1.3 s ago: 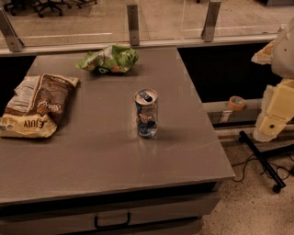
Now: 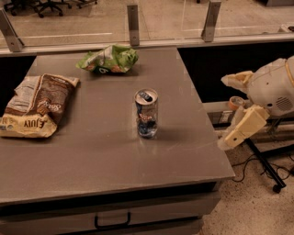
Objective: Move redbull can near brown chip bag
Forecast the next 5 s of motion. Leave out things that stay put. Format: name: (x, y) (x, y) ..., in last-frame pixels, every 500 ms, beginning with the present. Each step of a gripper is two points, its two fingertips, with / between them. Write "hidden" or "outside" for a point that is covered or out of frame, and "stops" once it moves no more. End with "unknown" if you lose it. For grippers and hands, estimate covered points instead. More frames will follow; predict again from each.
blue and silver Red Bull can: (147, 113) (147, 113) (147, 113) (147, 113) (147, 113) (144, 112) (138, 111) (118, 104) (100, 99) (86, 97) (78, 98)
robot gripper with yellow fingers: (221, 145)/(223, 80) (195, 146)/(200, 85) (185, 146)/(190, 87) (177, 145)/(182, 88) (160, 144)/(164, 94) (143, 139)/(148, 99) (128, 127)/(133, 103) (109, 118)/(114, 96) (91, 113)/(97, 92) (77, 111)/(83, 90) (70, 112)/(75, 91)

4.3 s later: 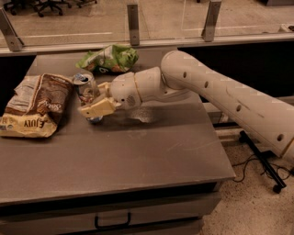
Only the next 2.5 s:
blue and silver Red Bull can: (88, 97) (81, 98) (73, 99) (73, 99) stops
robot gripper with yellow fingers: (80, 110)/(85, 90) (72, 112)/(78, 91) (65, 113)/(70, 92) (70, 123)/(74, 85) (94, 120)/(103, 68) (113, 113)/(127, 55)

